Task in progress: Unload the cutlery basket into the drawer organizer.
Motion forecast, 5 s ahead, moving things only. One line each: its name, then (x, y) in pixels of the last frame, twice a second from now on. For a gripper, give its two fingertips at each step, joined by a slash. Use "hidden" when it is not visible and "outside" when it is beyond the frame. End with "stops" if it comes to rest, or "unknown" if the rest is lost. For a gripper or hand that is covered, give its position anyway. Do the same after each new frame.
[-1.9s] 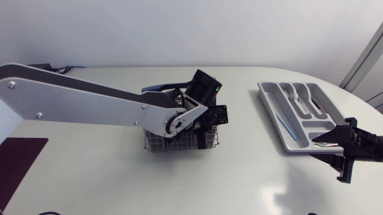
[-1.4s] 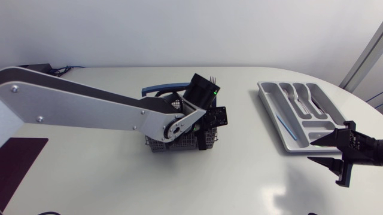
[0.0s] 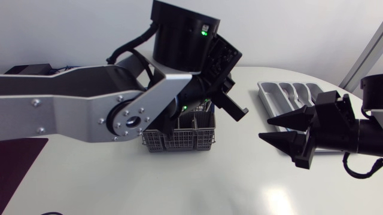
small metal spoon: (213, 91) (220, 82) (226, 78) (224, 73) (238, 81) (241, 81) (238, 84) (232, 90) (246, 93) (276, 94) (301, 106)
robot's left gripper: (231, 74)/(231, 74) (228, 68)/(228, 68) (233, 65)/(233, 65) (229, 62)/(230, 62) (242, 67)/(243, 67) (241, 66)/(245, 66) (239, 69)/(252, 70) (234, 52)/(256, 52) (224, 21)/(251, 21) (187, 27)/(211, 36) (169, 37)/(194, 50)
robot's right gripper: (256, 136)/(266, 122) (240, 129)/(253, 115) (230, 122)/(247, 106) (226, 117)/(241, 104) (233, 102)/(244, 95) (243, 97)/(244, 96) (242, 99)/(242, 99) (241, 107)/(241, 107) (252, 114)/(252, 114) (283, 115)/(283, 115) (317, 128)/(317, 128)

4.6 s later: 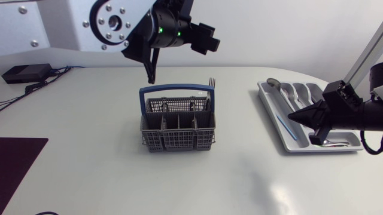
small metal spoon: (283, 94) (306, 109) (328, 123) (335, 131) (331, 135) (328, 139) stops
metal fork: (209, 103) (209, 103) (209, 103) (209, 103) (209, 103) (209, 103) (209, 103) (208, 104) (210, 113) (211, 119) (211, 119)
gray cutlery basket with blue handle: (178, 121) (178, 121) (178, 121) (178, 121) (178, 121) (178, 121) (178, 121) (177, 121) (175, 126) (175, 130) (175, 130)
robot's left gripper: (182, 26)/(206, 36) (168, 43)/(192, 56) (152, 55)/(179, 71) (147, 62)/(174, 79) (138, 67)/(165, 84) (139, 99)/(158, 118) (139, 119)/(146, 126) (146, 123)/(146, 123) (147, 117)/(147, 117) (147, 114)/(147, 114) (141, 110)/(143, 112)
robot's right gripper: (288, 118)/(288, 118) (324, 131)/(324, 131) (349, 137)/(349, 137) (344, 145)/(344, 145) (346, 134)/(346, 124) (285, 120)/(288, 109) (229, 109)/(234, 101) (214, 92)/(215, 91) (202, 113)/(202, 113) (222, 123)/(228, 116) (222, 120)/(230, 115)

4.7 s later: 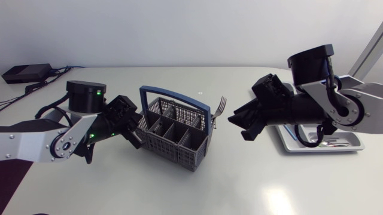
metal fork: (211, 119) (211, 119) (211, 119) (212, 117) (212, 115) (213, 116) (213, 116) (213, 116) (210, 114) (207, 112) (205, 111)
robot's left gripper: (142, 116)/(143, 116) (140, 113)/(142, 115) (140, 115)/(141, 117) (142, 116)/(144, 119) (145, 119)/(146, 122) (146, 121)/(148, 123) (147, 122)/(148, 124) (147, 124)/(149, 126) stops
robot's right gripper: (228, 121)/(234, 115) (219, 113)/(226, 109) (217, 110)/(219, 108) (219, 100)/(219, 100) (216, 102)/(216, 101) (216, 97)/(228, 91) (218, 114)/(230, 107) (211, 116)/(221, 111) (211, 112)/(215, 110) (211, 111)/(211, 110) (208, 110)/(212, 107)

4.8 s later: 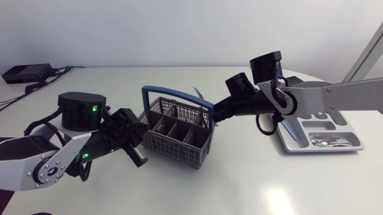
metal fork: (205, 111) (205, 110) (204, 109) (203, 109) (201, 113) (198, 117) (198, 117) (198, 117) (200, 115) (211, 101) (263, 85)
gray cutlery basket with blue handle: (177, 128) (177, 128) (177, 128) (175, 128) (172, 129) (171, 131) (171, 131) (171, 131) (171, 132) stops
robot's left gripper: (149, 126)/(150, 128) (150, 126)/(151, 128) (150, 126)/(152, 129) (151, 124)/(152, 126) (147, 115)/(149, 117) (137, 114)/(140, 118) (142, 117)/(147, 123) (145, 124)/(150, 130) (147, 132)/(151, 139) stops
robot's right gripper: (210, 110)/(212, 109) (205, 108)/(210, 105) (201, 107)/(205, 104) (204, 103)/(208, 101) (197, 124)/(202, 119) (204, 122)/(210, 117) (197, 110)/(203, 106) (195, 109)/(197, 108) (194, 108)/(194, 108) (203, 92)/(203, 92) (260, 67)/(260, 67)

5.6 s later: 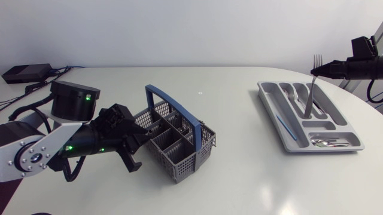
metal fork: (312, 87) (323, 87) (322, 91) (325, 91) (318, 93) (314, 94) (307, 99) stops
robot's left gripper: (148, 132)/(153, 138) (151, 134)/(155, 141) (153, 134)/(156, 141) (154, 134)/(158, 141) (156, 135)/(160, 142) stops
robot's right gripper: (311, 73)/(311, 73) (320, 75)/(320, 75) (319, 80)/(319, 80) (321, 79)/(321, 79) (317, 81)/(317, 81) (309, 87)/(309, 87) (305, 92)/(308, 92) (302, 94)/(308, 94) (297, 99)/(304, 97) (298, 103)/(303, 102) (300, 104)/(301, 103)

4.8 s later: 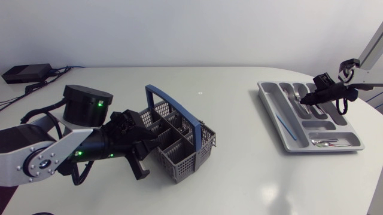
gray cutlery basket with blue handle: (173, 134) (173, 134) (173, 134) (173, 134) (173, 134) (173, 134) (173, 134) (177, 131) (182, 126) (187, 120) (186, 120)
robot's left gripper: (158, 137)/(162, 144) (158, 137)/(162, 144) (158, 137)/(162, 144) (158, 137)/(162, 144) (137, 125)/(142, 131) (127, 110)/(132, 114) (138, 112)/(141, 115) (141, 114)/(144, 117) (143, 118)/(146, 120) (151, 121)/(154, 124) (150, 118)/(152, 121)
robot's right gripper: (300, 104)/(301, 104) (303, 103)/(303, 103) (306, 102)/(306, 102) (303, 103)/(311, 100) (277, 96)/(286, 91) (240, 116)/(241, 114) (216, 143)/(216, 143) (210, 145)/(210, 145) (215, 120)/(215, 120) (223, 114)/(223, 114) (221, 123)/(221, 123)

